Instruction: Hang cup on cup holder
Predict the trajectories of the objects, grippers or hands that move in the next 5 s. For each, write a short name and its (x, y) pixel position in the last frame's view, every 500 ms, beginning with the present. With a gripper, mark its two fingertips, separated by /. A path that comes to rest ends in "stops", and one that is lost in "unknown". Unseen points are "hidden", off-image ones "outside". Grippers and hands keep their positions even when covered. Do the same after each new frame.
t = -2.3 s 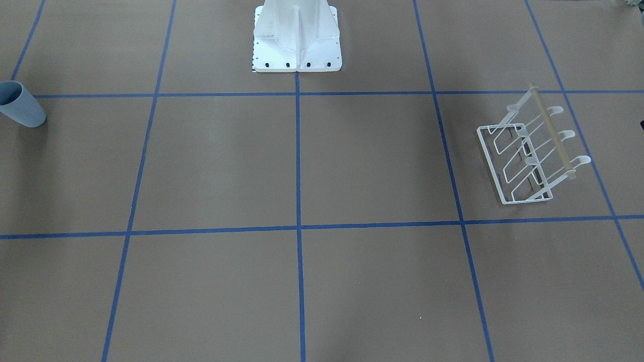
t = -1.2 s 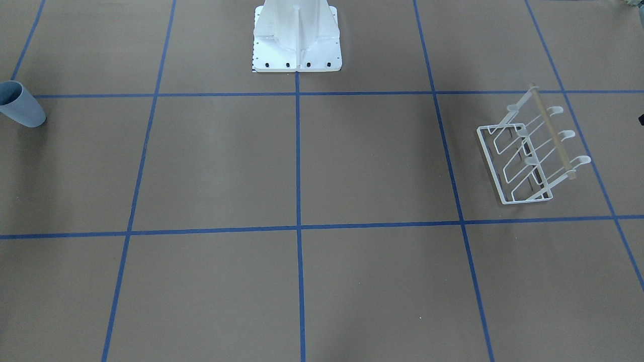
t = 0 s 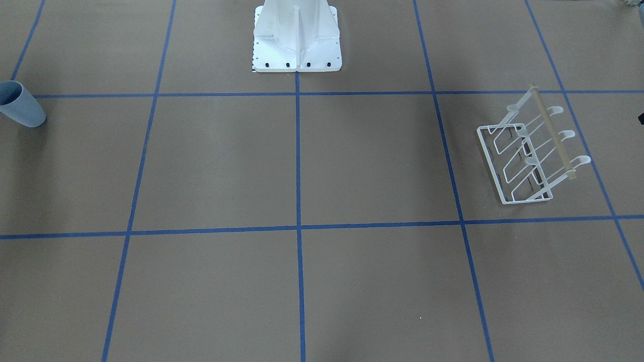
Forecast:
light blue cup: (20, 104) (20, 104) (20, 104) (20, 104) (20, 104) (20, 104) (20, 104) (22, 106) (23, 109) (57, 116) (122, 127)
robot's left gripper: outside/(643, 122) outside/(643, 121) outside/(642, 120) outside/(642, 119) outside/(642, 120) outside/(643, 120) outside/(643, 120) outside outside/(643, 119) outside/(640, 124) (630, 148)/(594, 137)
robot's right gripper: outside outside outside (4, 89)/outside (4, 92)/outside (7, 95)/outside (11, 98)/outside (8, 101)/(5, 101) outside (21, 133)/(19, 134) (126, 151)/(124, 151)

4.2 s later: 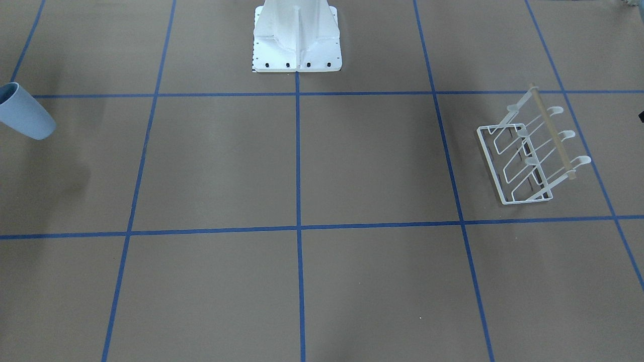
light blue cup: (24, 111) (89, 122) (153, 133) (203, 132) (241, 121) (278, 110) (299, 86) (302, 63) (303, 54) (304, 46) (304, 45)
robot's left gripper: outside/(643, 120) outside/(623, 129) (577, 154)/(544, 143) (452, 158)/(423, 144) (387, 159)/(365, 145) (371, 140)/(363, 129) (346, 105)/(351, 94) (340, 89)/(351, 77) (331, 79)/(340, 68) (323, 67)/(332, 56) (316, 56)/(324, 45)
robot's right gripper: (5, 112)/(3, 113) (69, 149)/(67, 149) (164, 140)/(162, 141) (219, 120)/(217, 121) (259, 106)/(258, 107) (282, 113)/(281, 114) (290, 87)/(290, 88) (288, 66)/(287, 67) (288, 58)/(288, 60) (292, 53)/(292, 55) (293, 53)/(293, 54)

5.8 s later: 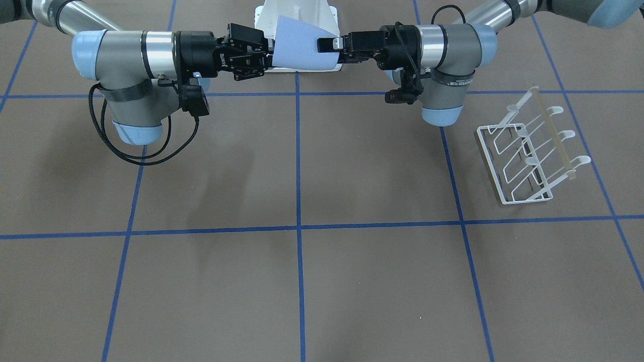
light blue cup: (305, 44) (323, 55) (366, 103) (423, 174) (479, 199) (520, 203) (549, 205) (573, 204) (560, 180) (547, 157) (540, 155)
robot's left gripper: (313, 53)/(319, 45) (321, 57)/(328, 48) (360, 99)/(370, 84) (425, 175)/(421, 165) (500, 195)/(488, 190) (560, 208)/(545, 206) (592, 210)/(571, 208) (598, 190)/(571, 191) (590, 160)/(559, 163) (569, 151)/(539, 153) (561, 148)/(531, 150)
robot's right gripper: (291, 49)/(289, 59) (250, 47)/(251, 76) (157, 87)/(160, 119) (78, 142)/(69, 167) (54, 160)/(37, 181) (17, 180)/outside outside outside outside outside outside

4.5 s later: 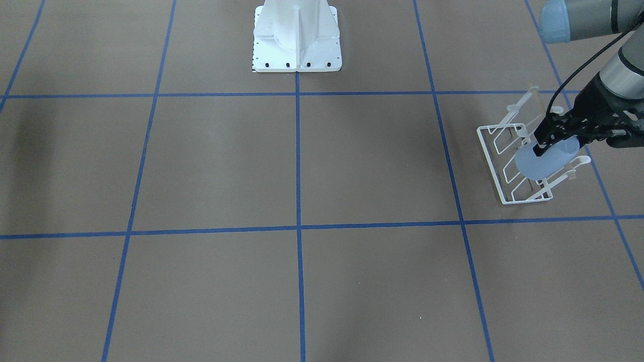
light blue cup: (546, 156) (540, 155) (535, 154) (532, 155) (523, 164) (517, 170) stops
robot's left gripper: (569, 151)/(539, 152) (560, 148)/(531, 150) (554, 149)/(525, 151) (557, 149)/(523, 150) (562, 146)/(523, 147) (606, 142)/(564, 141) outside/(643, 147) outside outside stops

